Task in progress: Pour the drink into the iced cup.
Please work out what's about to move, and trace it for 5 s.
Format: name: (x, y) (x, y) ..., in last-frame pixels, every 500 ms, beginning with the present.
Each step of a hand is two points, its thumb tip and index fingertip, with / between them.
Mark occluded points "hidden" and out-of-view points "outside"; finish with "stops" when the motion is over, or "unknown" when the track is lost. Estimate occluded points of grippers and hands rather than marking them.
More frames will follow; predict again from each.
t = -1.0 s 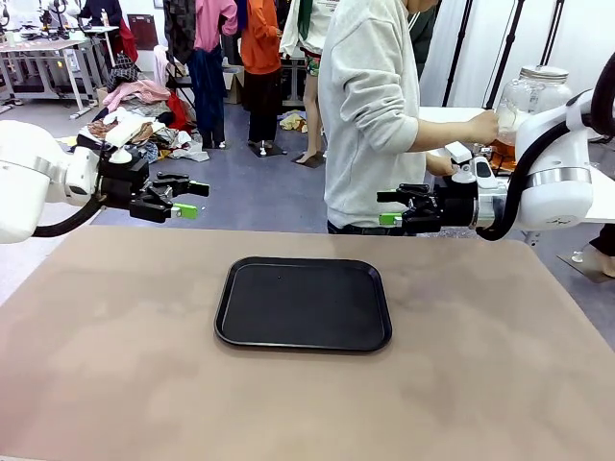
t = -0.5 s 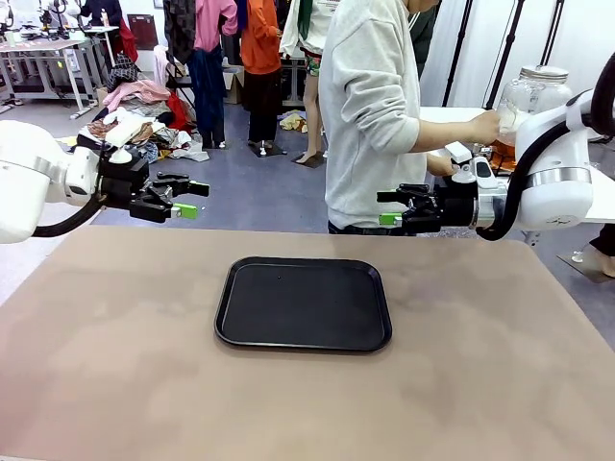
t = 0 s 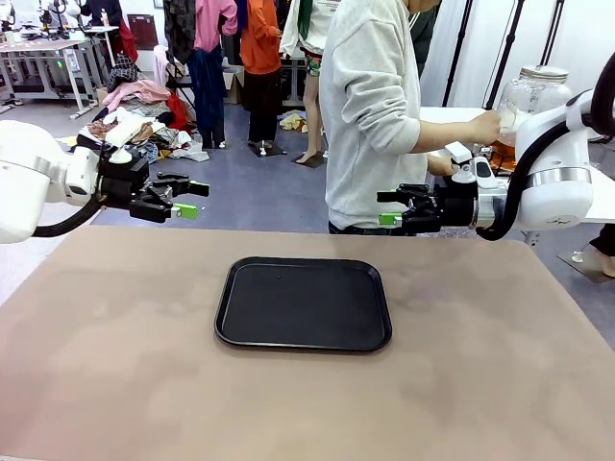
small glass of amber drink: hidden hidden hidden hidden hidden (457, 167) (446, 164) (446, 139) (464, 126) (475, 132) (477, 134)
human hand on the left: (498, 117)/(499, 125) (499, 117)/(500, 125) (499, 117)/(500, 125) (500, 117)/(501, 125) (495, 119)/(496, 127) (488, 123)/(491, 131) (488, 125)/(493, 132) (477, 127)/(484, 134) (464, 132)/(471, 140) (456, 138)/(463, 147) (440, 163)/(445, 171)
human hand on the right: (456, 169)/(467, 164) (456, 169)/(467, 164) (457, 169)/(468, 164) (457, 169)/(468, 164) (456, 169)/(467, 164) (450, 170)/(463, 163) (437, 166)/(454, 159) (440, 139)/(456, 133) (461, 127)/(473, 118) (472, 131)/(482, 123) (465, 127)/(469, 117)

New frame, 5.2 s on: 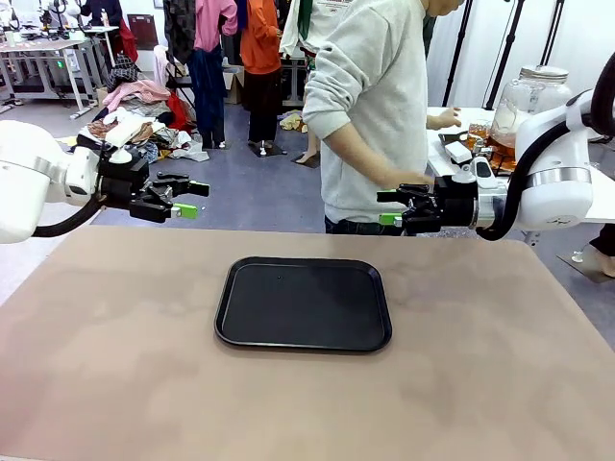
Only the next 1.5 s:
human hand on the left: (430, 179)/(434, 186) (411, 174)/(413, 186) (414, 159)/(420, 169) (413, 157)/(418, 167)
human hand on the right: (460, 124)/(460, 110) (438, 158)/(443, 149) outside outside

